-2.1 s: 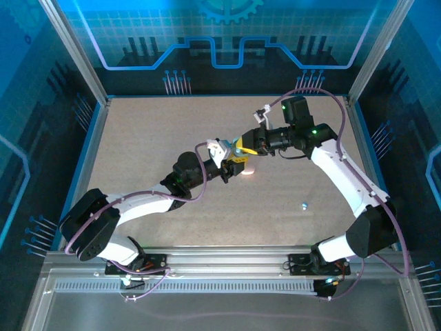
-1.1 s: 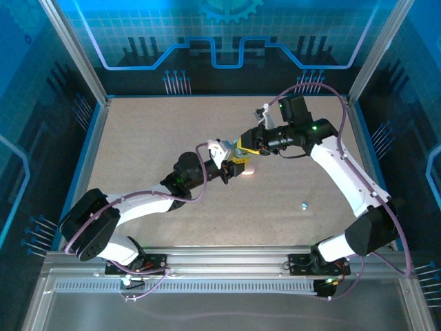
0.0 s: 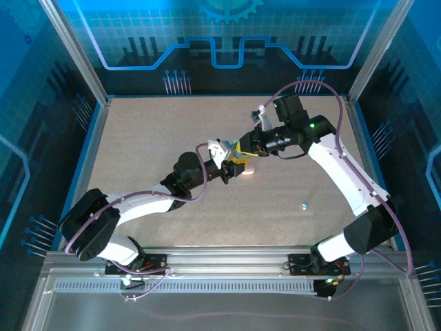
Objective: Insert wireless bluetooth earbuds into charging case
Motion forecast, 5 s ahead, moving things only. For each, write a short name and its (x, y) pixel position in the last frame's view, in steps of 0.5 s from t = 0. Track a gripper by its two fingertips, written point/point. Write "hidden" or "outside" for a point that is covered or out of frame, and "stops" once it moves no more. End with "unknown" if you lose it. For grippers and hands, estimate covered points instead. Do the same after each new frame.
small blue earbud: (305, 205) (305, 205) (305, 205) (305, 205) (305, 205) (305, 205) (303, 207) (302, 208) (297, 209) stops
robot's right gripper: (237, 148)/(240, 149) (238, 149)/(241, 152) (240, 149)/(245, 151) (250, 141)/(256, 144) (303, 164)/(309, 171) (308, 184)/(314, 192) (304, 191)/(311, 200) (300, 197)/(305, 204) (295, 200)/(300, 207) (294, 198)/(301, 204) (292, 203)/(298, 207)

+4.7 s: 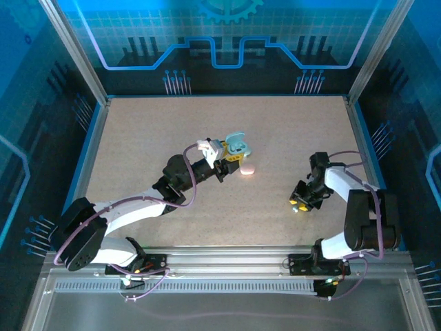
blue earbud charging case: (236, 144) (236, 144) (236, 144) (236, 144) (236, 144) (238, 146) (241, 149) stops
small blue earbud: (234, 148) (234, 148) (234, 148) (234, 148) (234, 148) (235, 150) (238, 152) stops
small blue earbud: (295, 209) (295, 209) (295, 210) (296, 210) (295, 210) (285, 180) (267, 157) (250, 152) stops
robot's left gripper: (235, 144)/(242, 152) (235, 144)/(242, 152) (235, 144)/(242, 152) (235, 144)/(242, 152) (235, 144)/(242, 152) (237, 147)/(243, 154) (241, 151)/(247, 159) stops
robot's right gripper: (293, 201)/(299, 206) (293, 203)/(298, 206) (293, 204)/(298, 206) (293, 204)/(297, 206) (293, 204)/(297, 206) (282, 176)/(285, 178) (259, 141)/(262, 143) (248, 145)/(251, 147) (248, 147)/(251, 149) (246, 146)/(252, 149) (252, 137)/(262, 141)

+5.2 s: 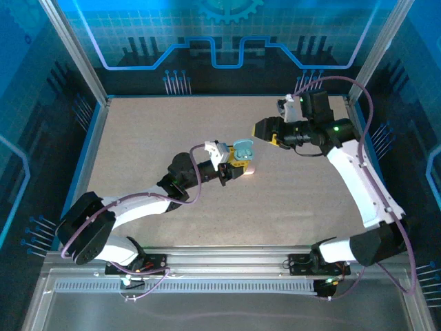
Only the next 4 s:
blue earbud charging case: (243, 150) (242, 150) (240, 150) (242, 150) (244, 157) (244, 177) (244, 188) (248, 191) (249, 192)
robot's left gripper: (243, 151)/(248, 159) (240, 148)/(246, 156) (240, 146)/(245, 154) (239, 146)/(246, 156) (231, 145)/(244, 162) (210, 137)/(229, 151) (207, 139)/(227, 153) (203, 140)/(224, 152) (148, 142)/(174, 140)
robot's right gripper: (253, 130)/(264, 137) (243, 138)/(253, 145) (242, 146)/(247, 153) (242, 147)/(244, 151) (257, 148)/(259, 152) (248, 177)/(251, 180) (245, 186)/(249, 190) (252, 182)/(265, 191) (291, 156)/(313, 158)

